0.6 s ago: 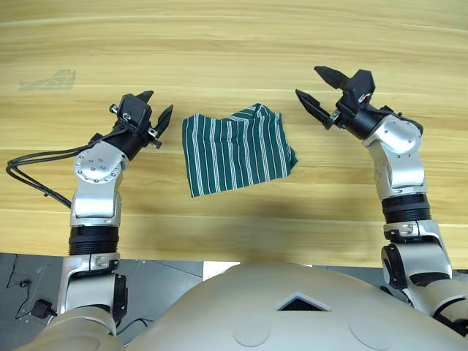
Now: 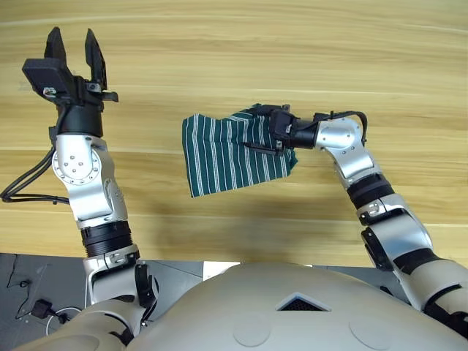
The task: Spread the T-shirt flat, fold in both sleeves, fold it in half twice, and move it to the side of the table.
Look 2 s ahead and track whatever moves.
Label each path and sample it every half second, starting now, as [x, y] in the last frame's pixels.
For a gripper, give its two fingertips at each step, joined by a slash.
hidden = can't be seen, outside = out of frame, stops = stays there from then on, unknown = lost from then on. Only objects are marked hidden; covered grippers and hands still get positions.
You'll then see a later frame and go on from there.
green striped T-shirt: [238, 151] [238, 143] [292, 113] [413, 115] [443, 119]
left gripper: [57, 27]/[89, 29] [100, 46]/[128, 49] [117, 57]/[144, 60] [114, 63]/[142, 66] [118, 45]/[149, 51]
right gripper: [242, 143]/[244, 110] [238, 130]/[242, 99] [299, 100]/[314, 74] [424, 117]/[445, 102] outside

